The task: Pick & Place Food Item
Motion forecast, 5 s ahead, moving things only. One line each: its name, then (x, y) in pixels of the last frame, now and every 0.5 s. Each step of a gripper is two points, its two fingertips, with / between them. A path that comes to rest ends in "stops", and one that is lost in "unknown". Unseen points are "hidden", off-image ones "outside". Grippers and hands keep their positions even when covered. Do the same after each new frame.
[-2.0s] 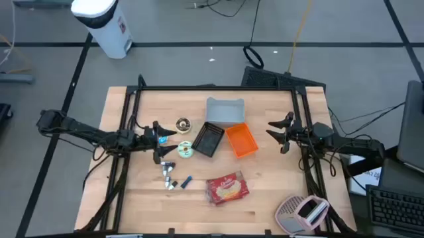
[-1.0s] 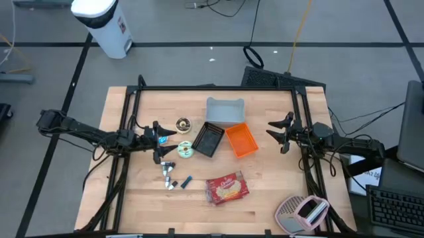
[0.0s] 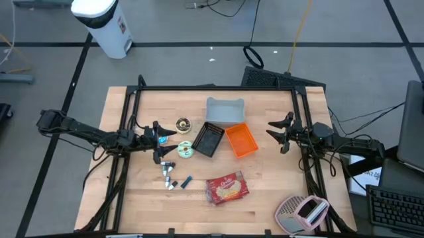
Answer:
red popcorn packet: (228, 187) (228, 187) (228, 187) (228, 187) (228, 187) (228, 187) (229, 187) (230, 178) (231, 162) (232, 146) (227, 119)
robot's left gripper: (177, 133)/(178, 146) (177, 133)/(178, 146) (177, 133)/(178, 145) (179, 138)/(179, 149) (197, 168)/(195, 182) (214, 177)/(212, 191) (215, 177)/(214, 190) (216, 179)/(216, 182) (220, 172)/(220, 172) (215, 155)/(215, 155) (211, 115)/(211, 115)

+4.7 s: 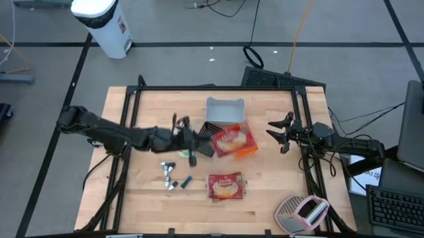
red popcorn packet: (233, 139) (223, 105) (224, 104) (225, 110) (222, 111) stops
robot's left gripper: (213, 137)/(213, 137) (207, 100)/(207, 100) (210, 98)/(210, 98) (213, 103)/(213, 103) (211, 107)/(211, 108) (211, 104)/(212, 106) (210, 94)/(213, 104) (221, 112)/(223, 125) (219, 165)/(216, 178) (211, 179)/(216, 188) (210, 177)/(217, 181)

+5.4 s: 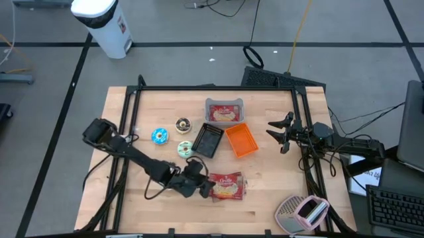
red popcorn packet: (225, 186) (225, 186) (225, 186) (228, 188) (228, 188) (229, 188) (228, 185) (227, 179) (226, 163) (224, 141) (222, 119)
robot's left gripper: (209, 178)/(216, 184) (204, 173)/(211, 177) (206, 174)/(213, 179) (211, 177)/(217, 182) (209, 178)/(216, 183) (212, 180)/(213, 181) (217, 178)/(217, 178) (218, 174)/(218, 174) (221, 166)/(221, 166) (220, 134)/(220, 134) (220, 109)/(220, 109)

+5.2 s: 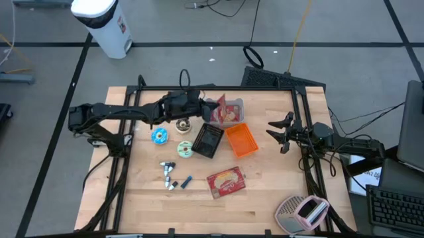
red popcorn packet: (221, 110) (224, 105) (234, 108) (232, 111) (229, 111) (226, 111) stops
robot's left gripper: (219, 103)/(219, 103) (226, 94)/(226, 94) (240, 100)/(240, 100) (232, 106)/(232, 106) (224, 104)/(224, 104) (218, 100)/(222, 102) (212, 91)/(221, 95) (220, 114)/(227, 125) (232, 170)/(232, 186) (209, 170)/(214, 181) (209, 172)/(213, 182)

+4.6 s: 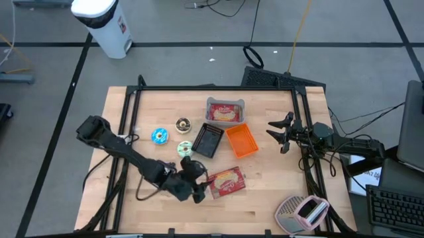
robot's left gripper: (208, 171)/(212, 182) (209, 171)/(214, 181) (209, 173)/(213, 183) (209, 174)/(213, 184) (209, 174)/(213, 184) (209, 175)/(213, 185) (209, 175)/(213, 185) (209, 174)/(213, 184) (211, 174)/(214, 185) (212, 176)/(213, 179) (215, 177)/(215, 177)

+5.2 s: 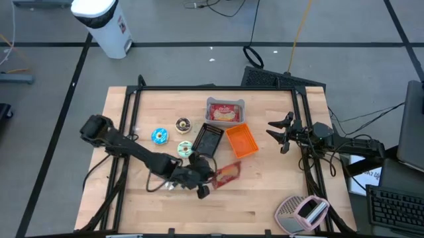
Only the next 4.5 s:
red popcorn packet: (226, 175) (229, 165) (226, 136) (222, 114) (221, 106) (223, 111) (224, 111) (226, 112) stops
robot's left gripper: (216, 174)/(216, 174) (215, 160)/(215, 160) (214, 135)/(214, 135) (212, 107)/(212, 107) (217, 101)/(217, 101) (221, 108)/(221, 108) (221, 107)/(221, 107) (224, 106)/(224, 106) (227, 110)/(227, 110) (224, 107)/(227, 108)

